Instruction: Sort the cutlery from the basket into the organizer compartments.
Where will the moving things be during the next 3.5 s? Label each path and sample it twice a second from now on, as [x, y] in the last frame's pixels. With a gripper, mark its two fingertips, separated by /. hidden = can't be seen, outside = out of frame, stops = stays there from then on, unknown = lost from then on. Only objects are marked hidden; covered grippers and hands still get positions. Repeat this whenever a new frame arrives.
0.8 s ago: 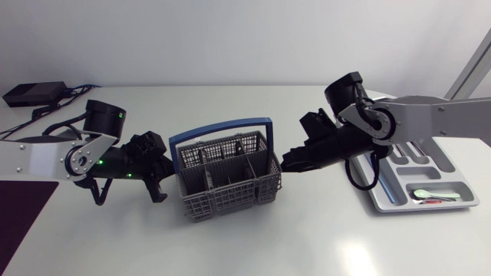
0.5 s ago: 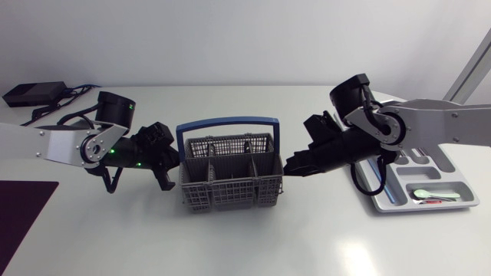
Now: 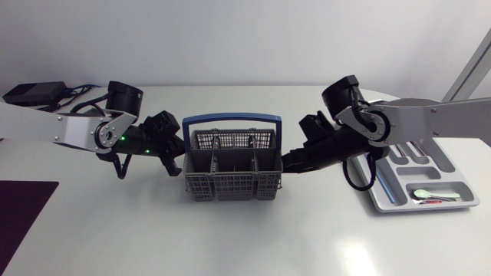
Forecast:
robot's left gripper: [194, 154]/[194, 154] [194, 152]/[194, 152] [193, 150]/[193, 150] [181, 148]/[181, 148] [161, 141]/[163, 144] [129, 125]/[150, 142] [99, 130]/[127, 148] [88, 140]/[118, 159]
robot's right gripper: [278, 172]/[278, 172] [277, 170]/[277, 170] [276, 170]/[276, 170] [286, 167]/[286, 167] [303, 156]/[314, 153] [314, 156]/[343, 146] [347, 153]/[384, 141] [373, 158]/[416, 144]

